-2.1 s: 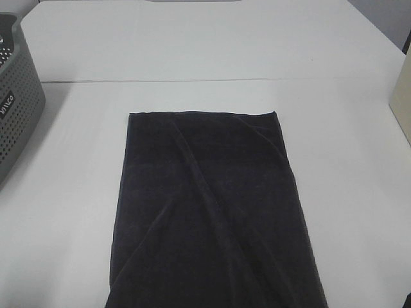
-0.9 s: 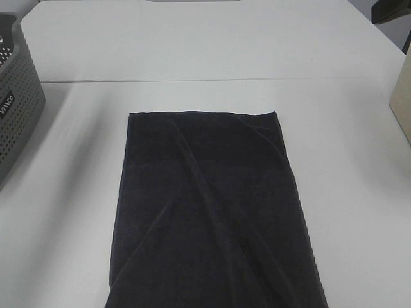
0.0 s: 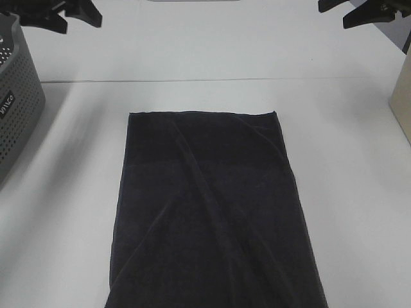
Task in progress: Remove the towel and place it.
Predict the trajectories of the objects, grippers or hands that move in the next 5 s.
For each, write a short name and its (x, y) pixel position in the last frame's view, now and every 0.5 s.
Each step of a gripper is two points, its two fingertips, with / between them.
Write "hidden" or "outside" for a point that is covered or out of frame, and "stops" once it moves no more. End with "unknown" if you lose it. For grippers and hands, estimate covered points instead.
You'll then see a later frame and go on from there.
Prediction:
dark navy towel: (211, 218) (211, 218) (211, 218) (211, 218) (211, 218) (213, 217) (223, 209) (221, 201) (216, 205) stops
left gripper: (100, 26)/(66, 33) (133, 77)/(103, 84) (136, 94)/(110, 102) (138, 108)/(114, 118) (147, 113)/(131, 120) (141, 114)/(135, 118) (147, 94)/(143, 100) (158, 73)/(155, 78) (154, 68)/(153, 74) (153, 37)/(146, 47) (91, 4)/(85, 17)
right gripper: (320, 12)/(344, 28) (301, 71)/(324, 82) (291, 91)/(313, 100) (282, 108)/(302, 116) (261, 113)/(273, 118) (269, 109)/(274, 113) (267, 76)/(277, 83) (267, 65)/(272, 70) (270, 67)/(271, 72) (277, 29)/(282, 38) (305, 5)/(333, 4)

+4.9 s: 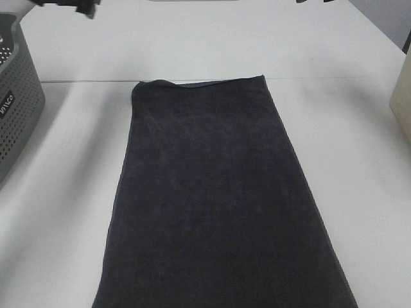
left gripper: (98, 3)/(92, 17) (48, 10)/(44, 17) outside outside outside outside outside outside outside outside outside
right gripper: (297, 2)/(325, 1) (350, 25)/(383, 22) outside outside outside outside outside outside outside outside outside

